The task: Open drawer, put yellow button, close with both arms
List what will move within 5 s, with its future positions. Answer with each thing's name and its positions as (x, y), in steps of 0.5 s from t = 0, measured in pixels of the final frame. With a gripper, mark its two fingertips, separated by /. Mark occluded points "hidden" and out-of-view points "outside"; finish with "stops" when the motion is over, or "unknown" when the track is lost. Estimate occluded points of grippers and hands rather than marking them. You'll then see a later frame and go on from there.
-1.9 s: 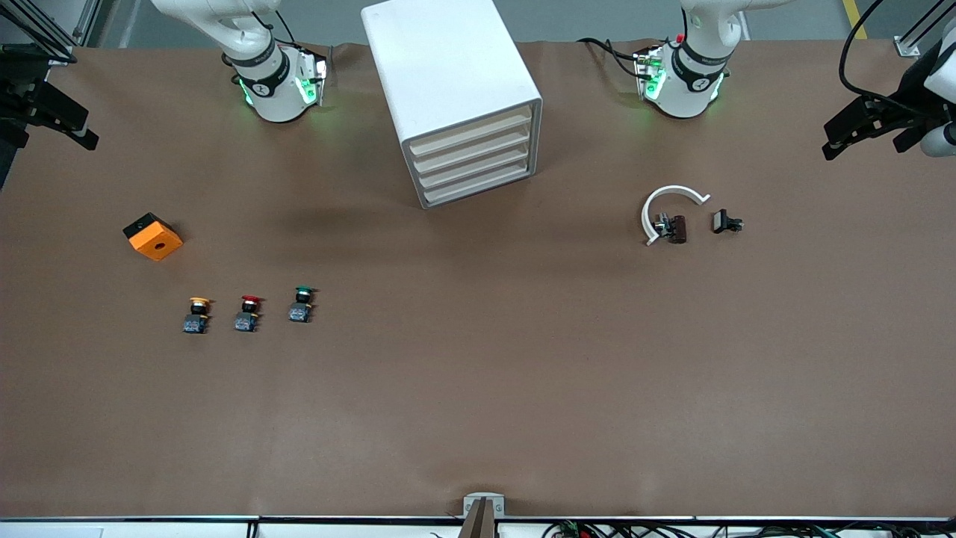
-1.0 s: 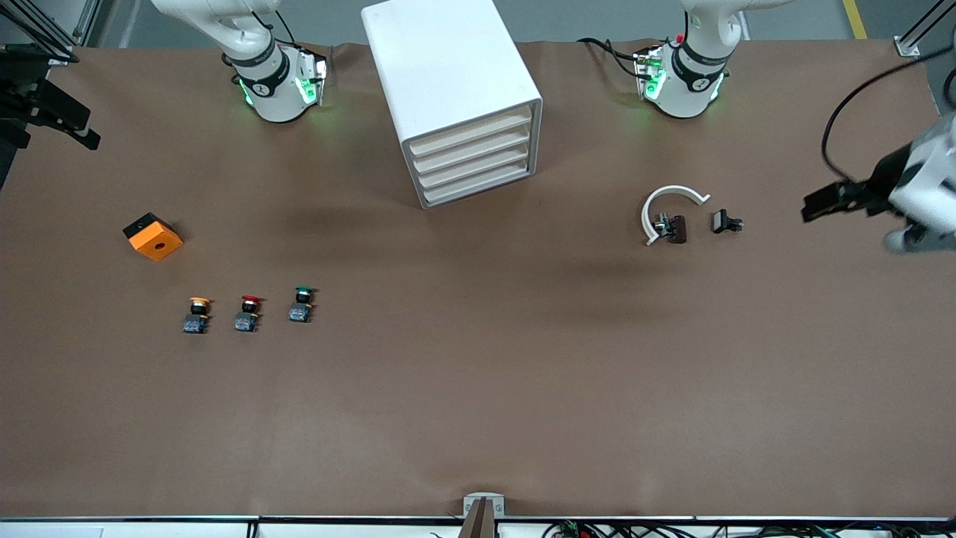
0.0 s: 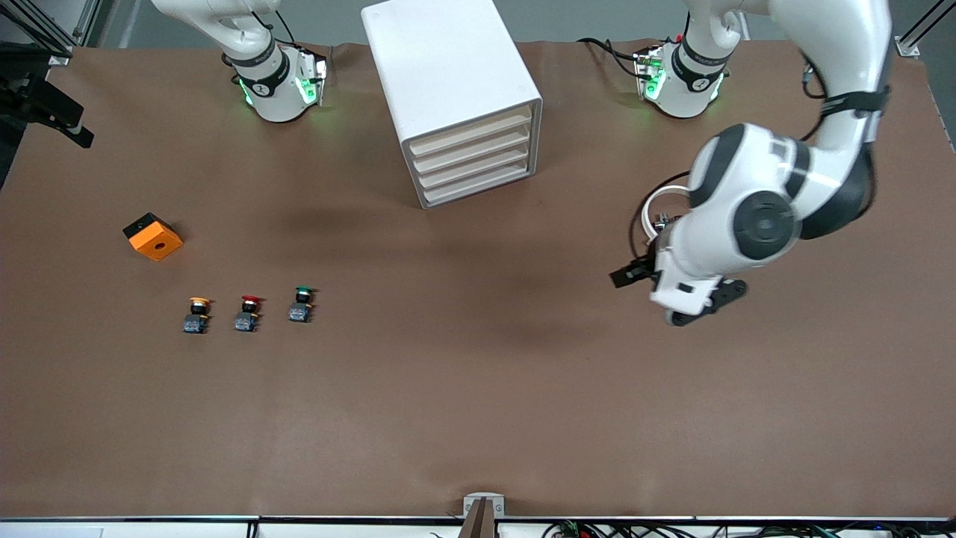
white cabinet drawer: (457, 88) (457, 88) (457, 88) (457, 88) (457, 88) (457, 88) (457, 88) (457, 88) (462, 102) (467, 117) (472, 130)
robot's left gripper: (623, 277)/(665, 256) (541, 245)/(571, 211) (518, 219)/(525, 178) (492, 202)/(494, 161) (483, 180)/(483, 142) (485, 164)/(484, 129) (484, 153)/(482, 126) (476, 134)/(475, 119) (476, 125)/(475, 122) (487, 148)/(487, 145) (492, 160)/(492, 157)
robot's right gripper: (23, 141)/(89, 143) (35, 158)/(99, 161) (56, 191)/(112, 196) (107, 239)/(154, 246) (129, 284)/(173, 290) (141, 306)/(181, 312) (159, 310)/(198, 314) (172, 310)/(209, 314) (179, 315)/(203, 317) stops

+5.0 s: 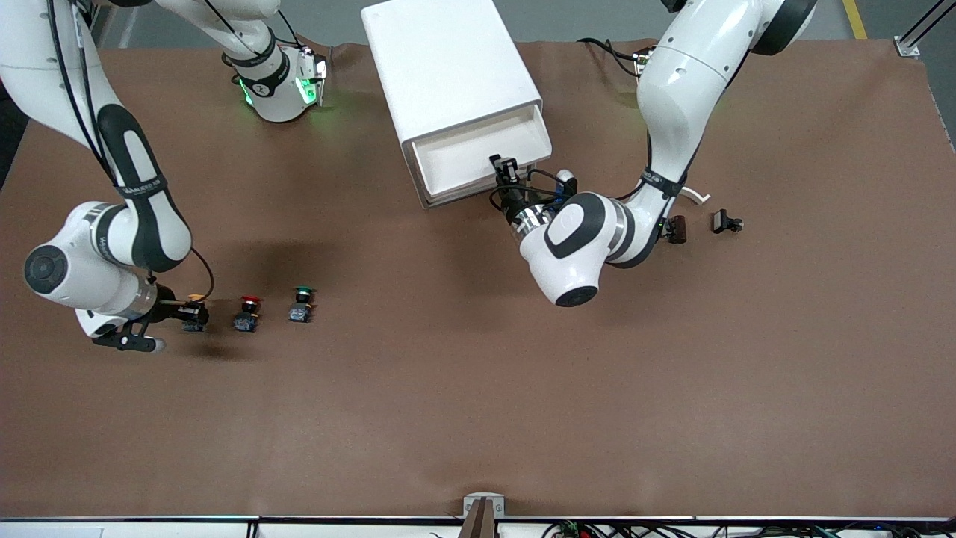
yellow push button: (194, 312) (208, 279) (248, 227) (327, 181) (401, 144) (473, 140) (506, 150) (516, 159) (519, 162) stops
white cabinet drawer: (472, 130) (480, 152) stops
robot's left gripper: (492, 160)/(492, 157) (500, 184)/(500, 179) (501, 221)/(500, 193) (540, 265)/(545, 222) (620, 295)/(636, 245) (682, 289)/(714, 249) (742, 259)/(793, 233) (764, 221)/(820, 202) (731, 190)/(789, 180) (630, 184)/(685, 189) (571, 211)/(619, 219)
robot's right gripper: (185, 315)/(202, 318) (199, 280)/(216, 287) (237, 225)/(253, 237) (319, 173)/(332, 190) (396, 137)/(405, 156) (472, 132)/(477, 151) (502, 145)/(505, 163) (509, 154)/(513, 172) (512, 159)/(516, 181) (489, 142)/(516, 179) (426, 159)/(474, 177)

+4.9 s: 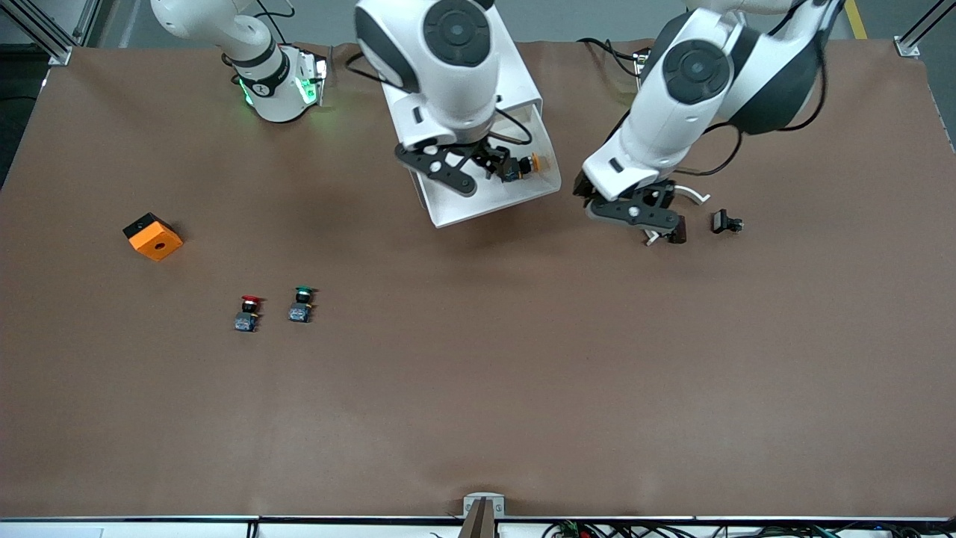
white cabinet drawer: (481, 158) (478, 151) (476, 143) (472, 133) (464, 109) (460, 97) (459, 93) stops
robot's left gripper: (587, 204)/(637, 213) (527, 232)/(571, 232) (492, 225)/(533, 219) (483, 198)/(524, 190) (472, 170)/(512, 163) (470, 160)/(509, 153) (469, 159)/(509, 152) (464, 157)/(504, 151) (463, 154)/(503, 148) (461, 166)/(502, 159) (517, 232)/(561, 220)
robot's right gripper: (444, 150)/(488, 173) (359, 202)/(412, 208) (242, 259)/(297, 248) (131, 253)/(186, 249) (77, 233)/(138, 233) (64, 221)/(126, 221) (22, 187)/(91, 189) (20, 164)/(89, 165) (19, 149)/(83, 149) (23, 144)/(86, 146) (32, 137)/(94, 138)

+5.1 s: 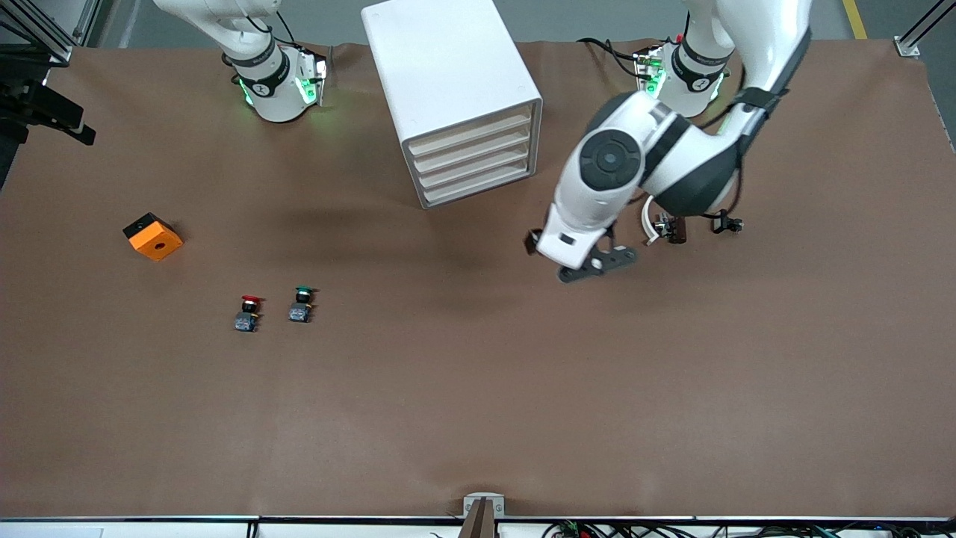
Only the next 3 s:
robot's left gripper: (541, 251)/(585, 237) (628, 293)/(674, 278) (747, 298)/(800, 284) (807, 241)/(871, 232) (816, 175)/(878, 170) (797, 162)/(859, 157) (803, 165)/(866, 160)

